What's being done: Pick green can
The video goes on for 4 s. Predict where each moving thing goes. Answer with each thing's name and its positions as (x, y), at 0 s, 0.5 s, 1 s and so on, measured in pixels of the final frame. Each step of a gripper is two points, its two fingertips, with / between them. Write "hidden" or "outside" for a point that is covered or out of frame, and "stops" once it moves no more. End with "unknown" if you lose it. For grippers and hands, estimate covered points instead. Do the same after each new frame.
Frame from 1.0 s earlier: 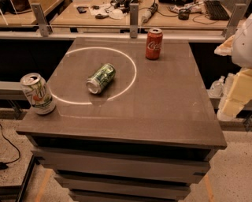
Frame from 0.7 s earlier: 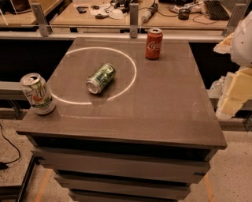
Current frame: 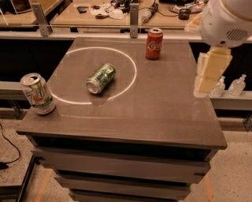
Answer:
green can: (101, 79) (101, 79) (101, 79) (101, 79) (101, 79) (101, 79) (101, 79) (97, 77) (93, 73)
robot gripper: (185, 29)/(199, 95) (138, 19)/(164, 82) (110, 23)/(143, 79) (92, 34)/(129, 80) (76, 48)/(117, 83) (75, 60)/(116, 89) (78, 75)/(109, 94) (81, 79)/(100, 91) (77, 74)/(96, 87)

